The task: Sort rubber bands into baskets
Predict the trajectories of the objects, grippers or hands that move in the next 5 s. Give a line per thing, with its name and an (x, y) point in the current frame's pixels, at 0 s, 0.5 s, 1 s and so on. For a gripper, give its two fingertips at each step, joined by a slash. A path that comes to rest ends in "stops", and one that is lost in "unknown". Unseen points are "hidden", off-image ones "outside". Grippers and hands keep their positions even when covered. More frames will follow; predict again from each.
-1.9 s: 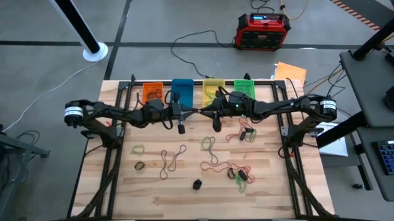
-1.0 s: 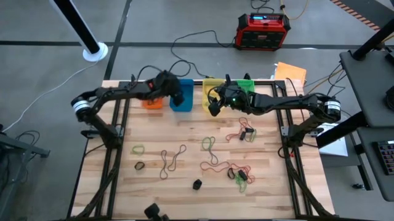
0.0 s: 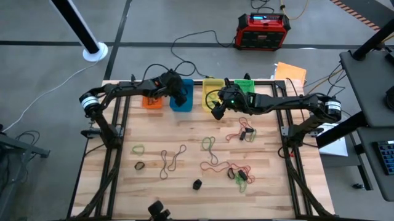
wide black rubber band: (249, 130) (249, 130) (249, 130) (249, 130) (249, 130) (249, 130) (249, 130) (249, 130) (240, 126) stops
robot's left gripper: (178, 88)/(181, 91) (180, 92)/(183, 97) (178, 103)/(180, 109) (173, 104)/(175, 110) (173, 102)/(175, 107) (173, 101)/(175, 107) (174, 102)/(175, 108) (177, 104)/(179, 110) stops
robot's right gripper: (213, 101)/(218, 96) (218, 107)/(222, 101) (233, 125)/(237, 120) (240, 125)/(245, 120) (248, 125)/(252, 122) (235, 120)/(241, 116) (239, 126)/(244, 122) (237, 121)/(237, 121) (226, 112)/(226, 112) (227, 87)/(227, 87) (246, 76)/(246, 76)

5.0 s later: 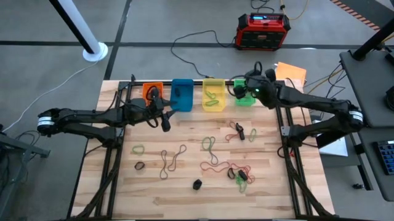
robot's left gripper: (178, 103)/(180, 108) (178, 103)/(180, 108) (178, 103)/(180, 108) (178, 104)/(180, 109) (177, 105)/(179, 110) (177, 118)/(179, 123) (177, 144)/(178, 149) (174, 150)/(178, 154) (177, 153)/(180, 156) (179, 153)/(180, 155) (182, 153)/(182, 153)
robot's right gripper: (246, 76)/(246, 76) (245, 80)/(245, 80) (251, 80)/(251, 80) (249, 84)/(249, 84) (243, 85)/(246, 84) (225, 101)/(228, 97) (222, 111)/(224, 106) (223, 113)/(226, 108) stops

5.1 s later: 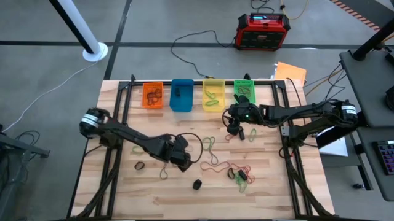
thin dark brown rubber band: (176, 157) hidden (154, 94) hidden (153, 97) hidden hidden hidden hidden hidden hidden
robot's left gripper: (182, 150)/(182, 150) (172, 119)/(172, 119) (149, 88)/(149, 88) (152, 93)/(152, 93) (150, 93)/(153, 94) (165, 86)/(169, 91) (183, 106)/(183, 113) (181, 105)/(182, 113) (183, 105)/(184, 112) (182, 101)/(183, 108) (182, 101)/(183, 108)
robot's right gripper: (223, 116)/(225, 111) (222, 114)/(224, 110) (222, 114)/(223, 111) (223, 115)/(223, 113) (222, 114)/(222, 113) (219, 121)/(219, 120) (217, 109)/(218, 108) (213, 131)/(213, 130) (206, 136)/(206, 134) (207, 140)/(207, 135) (207, 141)/(206, 138)

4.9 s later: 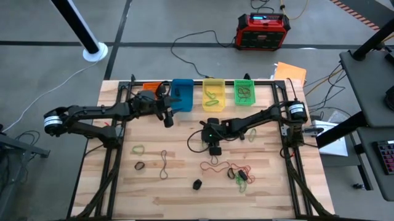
light green rubber band: (207, 144) (207, 144) (205, 131) (204, 123) stops
robot's left gripper: (182, 101)/(183, 108) (182, 101)/(183, 108) (183, 102)/(184, 109) (183, 102)/(185, 109) (183, 102)/(185, 109) (191, 114)/(192, 121) (199, 118)/(199, 125) (200, 124)/(201, 131) (201, 122)/(202, 129) (201, 122)/(202, 128) (201, 127)/(201, 127)
robot's right gripper: (207, 141)/(206, 137) (206, 140)/(206, 140) (202, 131)/(202, 131) (206, 109)/(206, 109) (209, 101)/(209, 101) (209, 114)/(209, 114) (217, 117)/(217, 117) stops

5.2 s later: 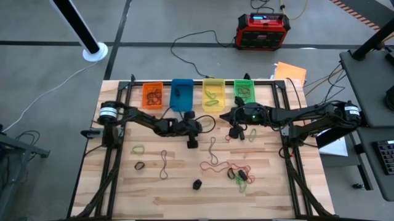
robot's left gripper: (203, 129)/(203, 129) (198, 125)/(198, 125) (206, 122)/(206, 124) (205, 124)/(206, 129) (203, 124)/(203, 127) (203, 130)/(203, 130) (205, 128)/(205, 128) (203, 124)/(203, 128) (202, 125)/(202, 127) (203, 128)/(203, 128) (205, 131)/(205, 131)
robot's right gripper: (219, 117)/(219, 117) (218, 125)/(218, 125) (218, 125)/(218, 125) (218, 125)/(218, 125) (218, 125)/(218, 125) (218, 125)/(218, 125) stops

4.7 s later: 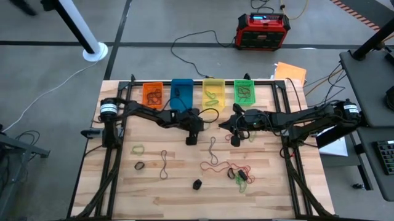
robot's left gripper: (204, 130)/(204, 130) (204, 129)/(204, 130) (204, 127)/(204, 131) (203, 128)/(203, 131) (203, 133)/(203, 133) (203, 134)/(203, 134) (205, 130)/(205, 132) (203, 130)/(203, 133) (204, 133)/(204, 133) (204, 133)/(204, 133) (184, 123)/(184, 123)
robot's right gripper: (219, 126)/(219, 126) (220, 127)/(220, 127) (220, 127)/(220, 127) (220, 127)/(220, 127) (220, 127)/(220, 127) (220, 127)/(220, 127) (220, 127)/(220, 127) (220, 127)/(220, 127) (220, 127)/(220, 127) (219, 125)/(219, 125) (206, 129)/(206, 129)

